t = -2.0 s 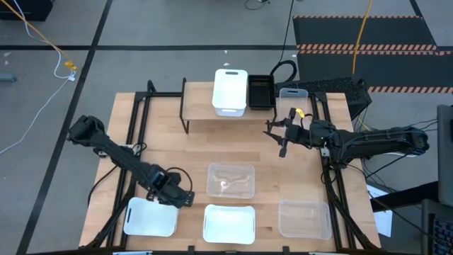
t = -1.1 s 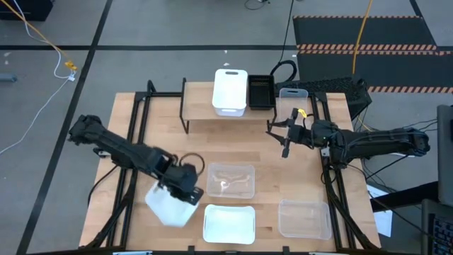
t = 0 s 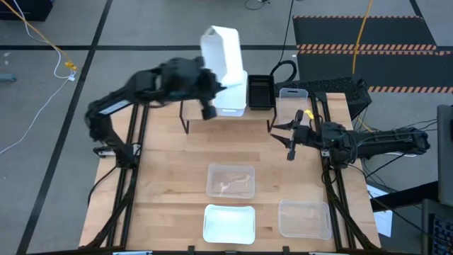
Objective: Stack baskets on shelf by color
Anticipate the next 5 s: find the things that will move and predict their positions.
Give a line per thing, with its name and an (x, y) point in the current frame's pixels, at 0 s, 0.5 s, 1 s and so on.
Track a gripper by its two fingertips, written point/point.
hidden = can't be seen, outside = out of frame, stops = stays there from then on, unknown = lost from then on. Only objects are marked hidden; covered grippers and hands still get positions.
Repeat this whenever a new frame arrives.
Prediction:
white plastic basket: (222, 56) (226, 67) (225, 74) (228, 82) (229, 82) (228, 82) (224, 77) (223, 78) (219, 75) (215, 70) (213, 69)
white plastic basket: (230, 92) (230, 92) (230, 92) (230, 92) (229, 92) (229, 92) (228, 89) (226, 89) (222, 86) (219, 83) (218, 82)
robot's left gripper: (226, 86)/(226, 86) (231, 89)/(231, 90) (227, 92)/(227, 93) (226, 89)/(227, 95) (219, 93)/(219, 100) (216, 100)/(216, 104) (217, 94)/(217, 95) (213, 97)/(213, 98) (213, 92)/(214, 96) (215, 96)/(215, 96) (212, 86)/(212, 86)

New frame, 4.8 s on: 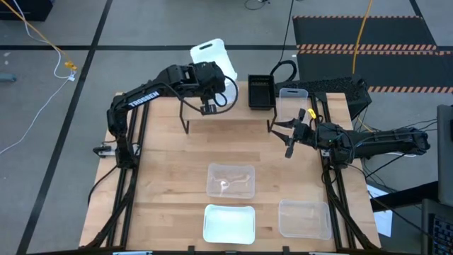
white plastic basket: (214, 68) (212, 70) (214, 74) (216, 78) (217, 82) (220, 83) (223, 84) (226, 85) (225, 84) stops
white plastic basket: (218, 81) (217, 82) (218, 84) (219, 86) (219, 88) (222, 89) (224, 89) (226, 90) (225, 88) stops
robot's left gripper: (213, 88)/(213, 90) (213, 88)/(214, 90) (214, 96)/(215, 100) (214, 100)/(214, 103) (222, 95)/(224, 105) (225, 107)/(224, 110) (228, 108)/(228, 110) (227, 106)/(227, 107) (222, 96)/(222, 103) (212, 90)/(214, 101) (217, 90)/(217, 100)

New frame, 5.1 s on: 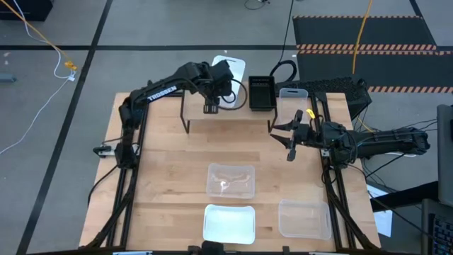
white plastic basket: (229, 224) (229, 224) (229, 224) (229, 224) (229, 224) (229, 224) (229, 224) (229, 224) (224, 227) (209, 227) (200, 222)
robot's left gripper: (217, 89)/(216, 99) (222, 100)/(222, 103) (226, 107)/(226, 107) (227, 105)/(227, 107) (227, 96)/(227, 105) (225, 111)/(229, 123) (210, 178)/(219, 186) (199, 201)/(208, 209) (202, 210)/(204, 212) (194, 200)/(194, 201) (190, 185)/(192, 189)
robot's right gripper: (270, 134)/(272, 127) (270, 134)/(272, 127) (270, 134)/(272, 127) (270, 134)/(272, 127) (270, 134)/(272, 127) (270, 137)/(271, 130) (276, 146)/(275, 138) (292, 156)/(290, 148) stops

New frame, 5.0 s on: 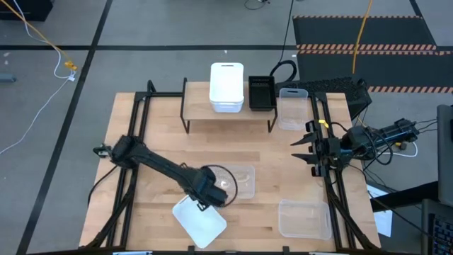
white plastic basket: (200, 222) (200, 222) (199, 221) (193, 217) (190, 185) (189, 147) (189, 85) (195, 60) (204, 64) (214, 67) (223, 72)
robot's left gripper: (190, 185)/(192, 189) (230, 214)/(236, 223) (218, 223)/(224, 231) (219, 225)/(222, 228) (204, 212)/(204, 212) (195, 155)/(195, 155) (191, 102)/(191, 102) (215, 79)/(215, 80) (218, 80)/(219, 80) (220, 86)/(220, 86) (219, 83)/(220, 88)
robot's right gripper: (292, 155)/(291, 146) (293, 154)/(291, 146) (293, 154)/(292, 146) (294, 154)/(293, 146) (293, 154)/(292, 146) (292, 153)/(291, 144) (287, 147)/(288, 139) (286, 149)/(286, 141) (283, 143)/(284, 136) stops

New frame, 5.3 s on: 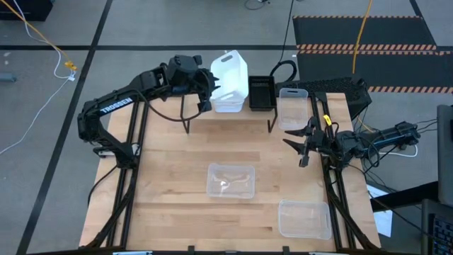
white plastic basket: (229, 76) (229, 76) (229, 74) (226, 71) (222, 67) (225, 74) (227, 79) stops
robot's left gripper: (218, 79)/(219, 85) (217, 92)/(218, 98) (218, 94)/(218, 94) (214, 84)/(214, 84) (211, 88)/(211, 88) (211, 89)/(212, 90) (212, 87)/(213, 91) (227, 97)/(228, 100) (229, 100)/(229, 104) (226, 91)/(227, 96) (208, 102)/(211, 109)
robot's right gripper: (283, 139)/(285, 133) (283, 139)/(285, 133) (283, 139)/(285, 133) (283, 139)/(285, 133) (283, 139)/(285, 132) (282, 139)/(284, 132) (282, 139)/(283, 132) (282, 139)/(283, 132) (282, 139)/(283, 133) (281, 140)/(283, 133) (280, 120)/(286, 114)

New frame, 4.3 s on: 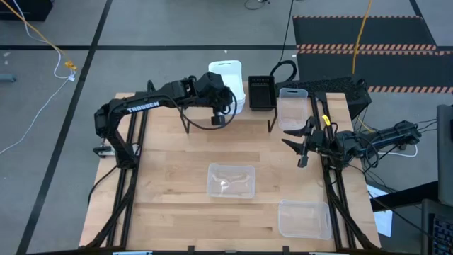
clear plastic container: (293, 109) (293, 109) (293, 109) (293, 109) (293, 109) (305, 103) (294, 75) (248, 63) (202, 75) (194, 80) (196, 85)
robot's left gripper: (229, 99)/(230, 102) (210, 91)/(212, 98) (208, 111)/(212, 118) (209, 108)/(212, 116) (198, 97)/(202, 104) (196, 94)/(200, 102) (188, 89)/(193, 96) (174, 86)/(180, 92) (172, 85)/(178, 91) (167, 83)/(174, 88) (167, 83)/(173, 89)
robot's right gripper: (282, 139)/(283, 133) (278, 134)/(281, 128) (284, 125)/(288, 118) (288, 124)/(292, 117) (288, 127)/(291, 121) (292, 119)/(292, 119) (288, 94)/(288, 94) (241, 79)/(241, 79) (201, 109)/(201, 109) (196, 106)/(196, 106) (195, 109)/(195, 109)

